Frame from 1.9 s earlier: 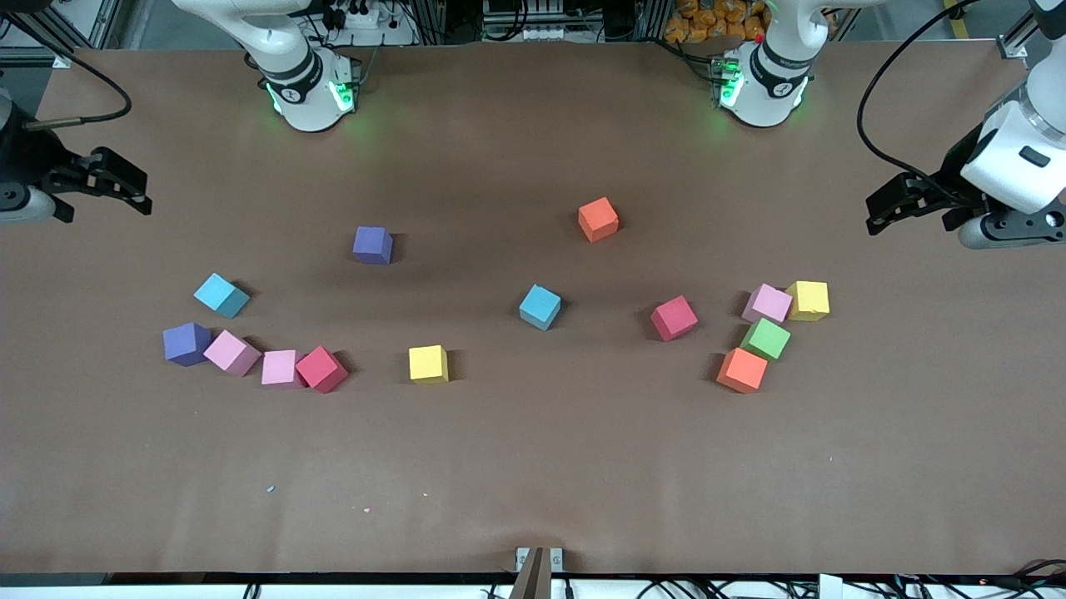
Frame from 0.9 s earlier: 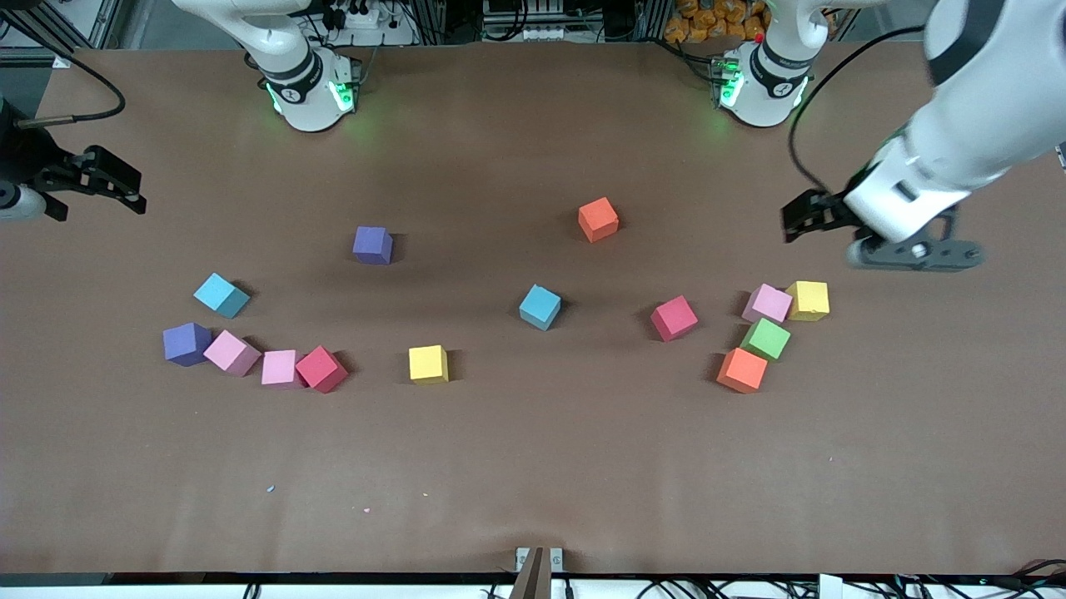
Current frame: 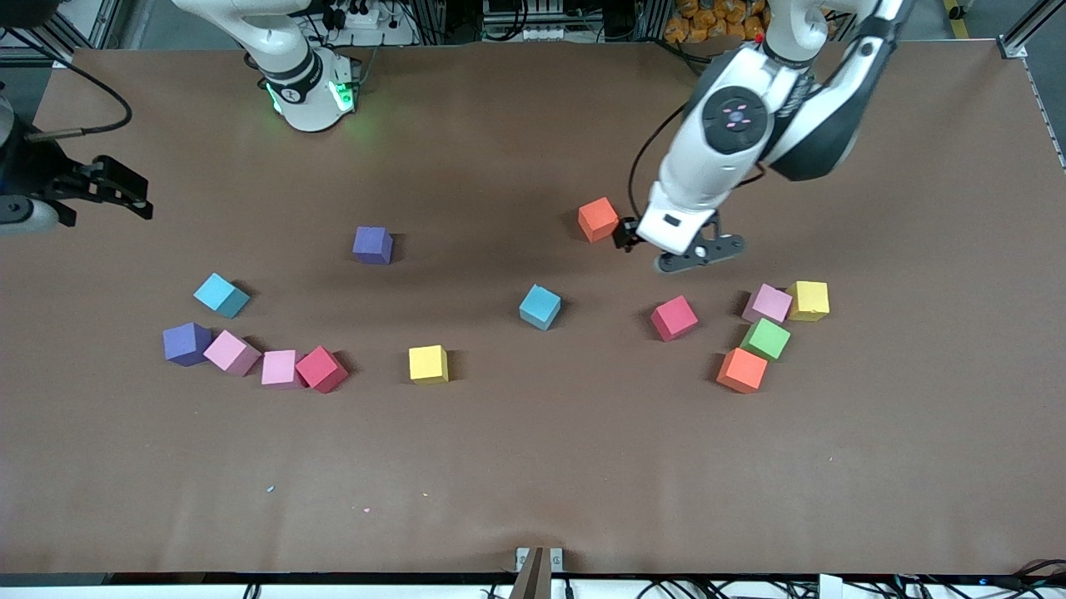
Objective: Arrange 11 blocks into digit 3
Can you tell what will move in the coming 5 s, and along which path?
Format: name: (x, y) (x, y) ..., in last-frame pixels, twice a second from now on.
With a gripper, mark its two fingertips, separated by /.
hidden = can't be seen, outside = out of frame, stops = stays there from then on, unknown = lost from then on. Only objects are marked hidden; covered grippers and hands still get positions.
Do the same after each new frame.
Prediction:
robot's left gripper: (626, 249)/(675, 235) (589, 244)/(632, 229) (588, 232)/(628, 217) (585, 234)/(623, 217) (584, 235)/(620, 218) (581, 231)/(613, 217) (574, 221)/(598, 213) (550, 204)/(576, 202) (528, 206)/(553, 204) stops
robot's right gripper: (80, 221)/(151, 214) (139, 264)/(202, 253) (178, 342)/(235, 334) (213, 394)/(265, 386) (232, 415)/(280, 407) (249, 403)/(293, 395) (258, 393)/(301, 386) (262, 388)/(305, 381) (272, 386)/(300, 381) (273, 383)/(298, 379) (258, 388)/(284, 383)

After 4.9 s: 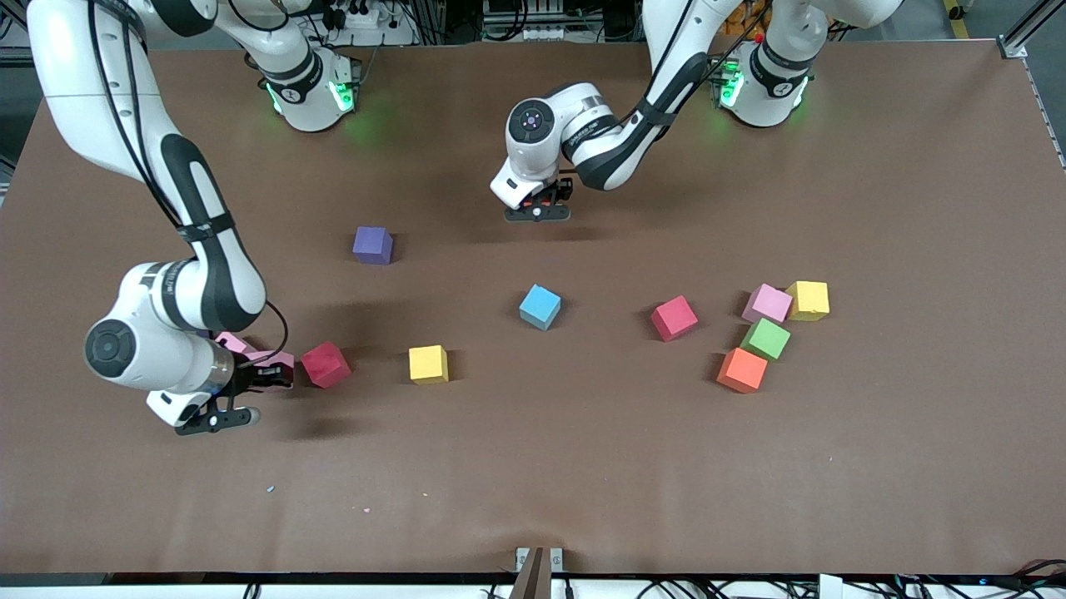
pink block: (277, 369) (277, 368) (284, 358) (294, 351) (316, 343) (355, 324) (395, 294) (431, 254) (453, 227) (474, 201) (484, 194)
red block: (675, 318) (675, 318) (675, 318) (675, 318) (675, 318) (675, 318) (675, 318) (674, 316) (671, 307) (668, 298) (655, 280)
robot's left gripper: (524, 203)/(551, 202) (509, 206)/(550, 204) (516, 208)/(560, 205) (595, 268)/(638, 252) (656, 305)/(697, 284) (666, 323)/(705, 302) (663, 327)/(701, 305) (661, 327)/(695, 308) (665, 327)/(686, 311) (662, 317)/(679, 297) (647, 286)/(658, 263)
robot's right gripper: (261, 387)/(287, 383) (262, 387)/(288, 383) (280, 369)/(305, 372) (286, 365)/(310, 372) (302, 354)/(325, 366) (338, 333)/(361, 348) (383, 301)/(404, 319) (415, 253)/(432, 273) (430, 212)/(442, 235) (459, 190)/(468, 213) (471, 190)/(479, 212)

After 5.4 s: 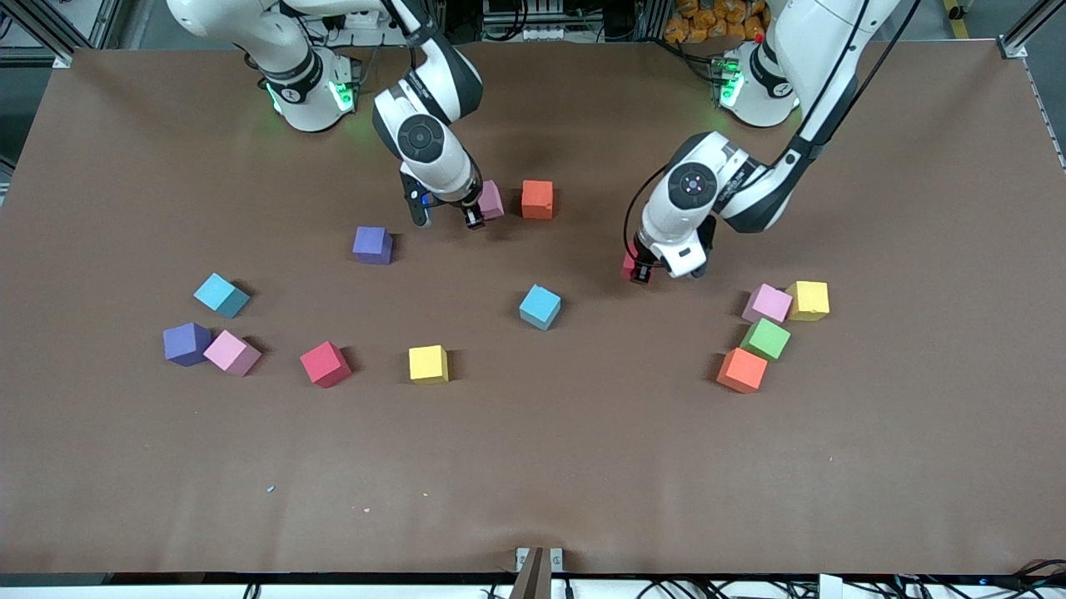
red block: (641, 261) (617, 240) (600, 221) (585, 209) (576, 203) (573, 201) (571, 200) (570, 200) (566, 201) stops
robot's left gripper: (636, 276)/(642, 252) (612, 252)/(614, 227) (600, 236)/(599, 211) (581, 219)/(580, 195) (574, 215)/(574, 192) (571, 213)/(570, 190) (570, 213)/(569, 190) (569, 214)/(567, 190) (564, 214)/(563, 191) stops
robot's right gripper: (471, 196)/(478, 218) (477, 193)/(482, 216) (484, 191)/(489, 213) (488, 193)/(491, 215) (494, 193)/(497, 215) (495, 193)/(498, 215) (494, 187)/(498, 220) stops

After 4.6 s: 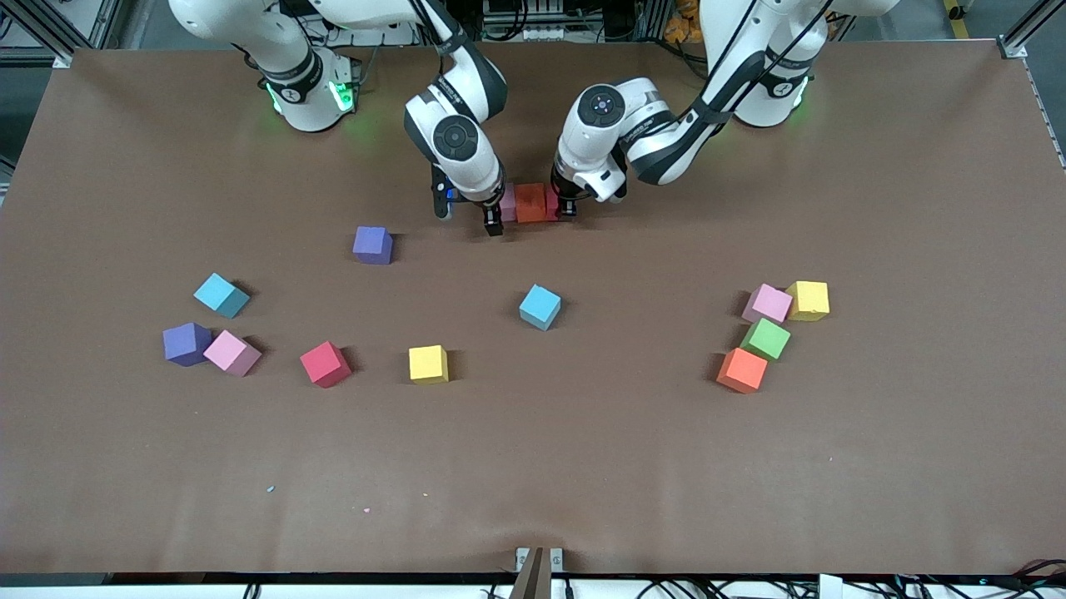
robot's left gripper: (559, 215)/(559, 191) (559, 214)/(558, 190) (556, 216)/(555, 192) (556, 222)/(556, 185) (556, 219)/(557, 182) (551, 223)/(555, 185) (560, 276)/(569, 236) (554, 319)/(567, 280) (548, 318)/(565, 281) (542, 321)/(559, 283) (539, 323)/(558, 286)
robot's right gripper: (494, 188)/(498, 226) (493, 182)/(498, 220) (494, 175)/(499, 214) (491, 176)/(496, 216) (465, 205)/(477, 246) (428, 251)/(458, 282) (414, 294)/(457, 309) (397, 347)/(444, 344) (408, 369)/(453, 365) (397, 383)/(442, 377) (409, 384)/(453, 376)

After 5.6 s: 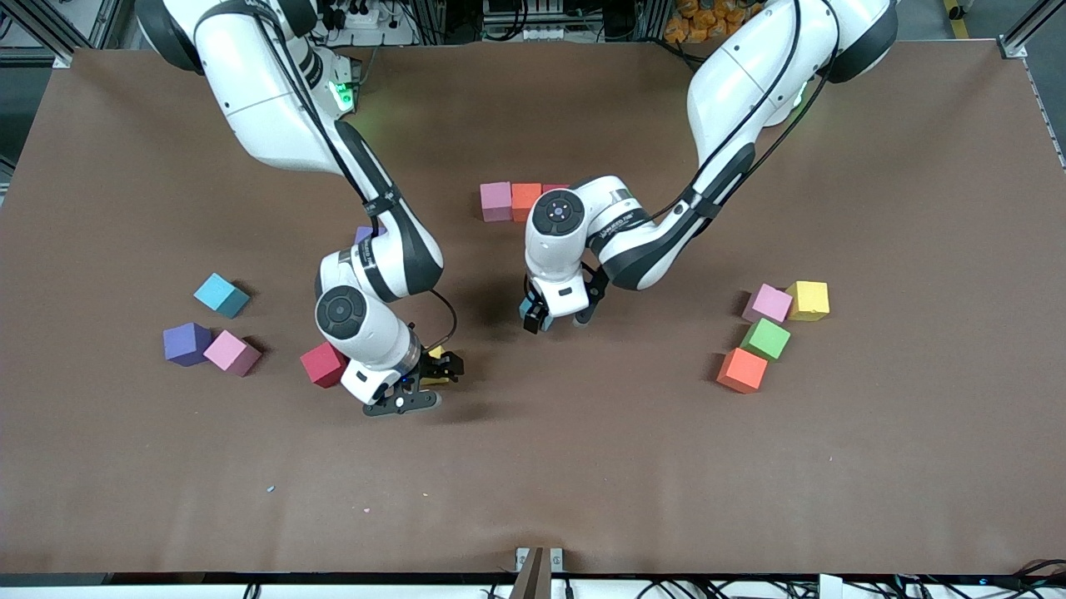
light blue block: (540, 306) (540, 306) (540, 306) (540, 310) (541, 313) (549, 315) (563, 314) (584, 305) (610, 295) (621, 281) (626, 271)
yellow block: (428, 364) (428, 364) (428, 364) (429, 364) (429, 364) (430, 363) (430, 360) (440, 337) (468, 285) (482, 259) (490, 243)
robot's left gripper: (537, 326)/(556, 289) (534, 325)/(553, 289) (535, 324)/(553, 289) (536, 318)/(548, 295) (535, 326)/(545, 304) (547, 331)/(557, 307) (558, 327)/(567, 302) (579, 316)/(589, 289) (605, 311)/(617, 284) (628, 297)/(639, 269) (618, 289)/(631, 262)
robot's right gripper: (410, 386)/(454, 378) (412, 389)/(455, 380) (407, 388)/(450, 378) (410, 382)/(451, 372) (413, 381)/(453, 372) (417, 381)/(454, 372) (424, 379)/(449, 373) (429, 357)/(453, 351) (460, 304)/(485, 301) (480, 269)/(503, 267) (478, 260)/(501, 259)

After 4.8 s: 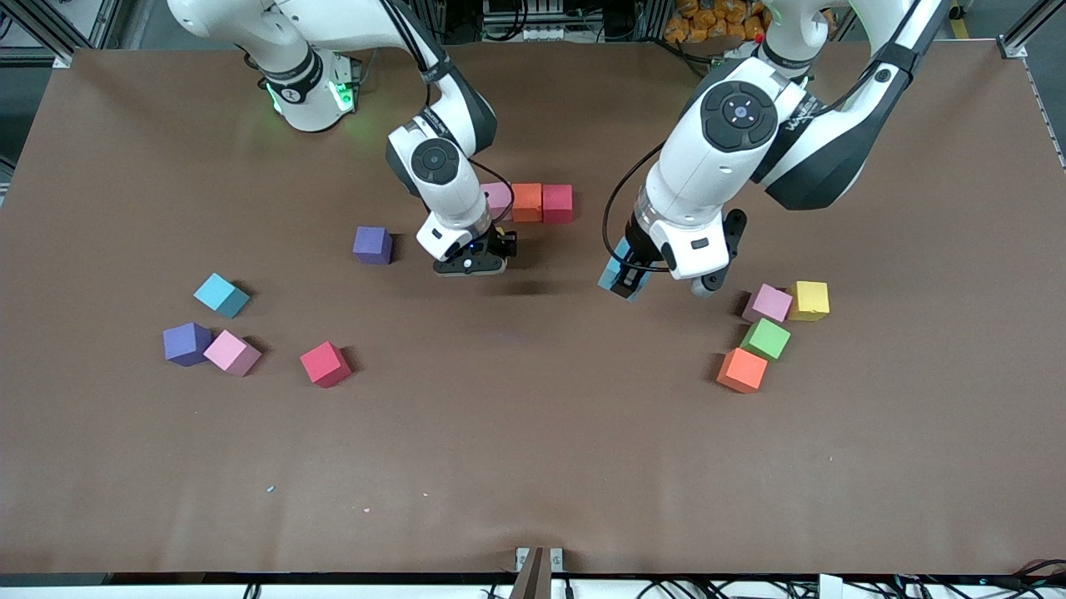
robot's right gripper: (480, 262)/(503, 261) (480, 256)/(503, 255) (480, 252)/(503, 251) (486, 246)/(509, 245) (483, 248)/(505, 247) (483, 247)/(505, 246) (485, 246)/(507, 244) (484, 246)/(508, 244) (474, 246)/(514, 244) (468, 259)/(509, 259) (434, 281)/(476, 281)

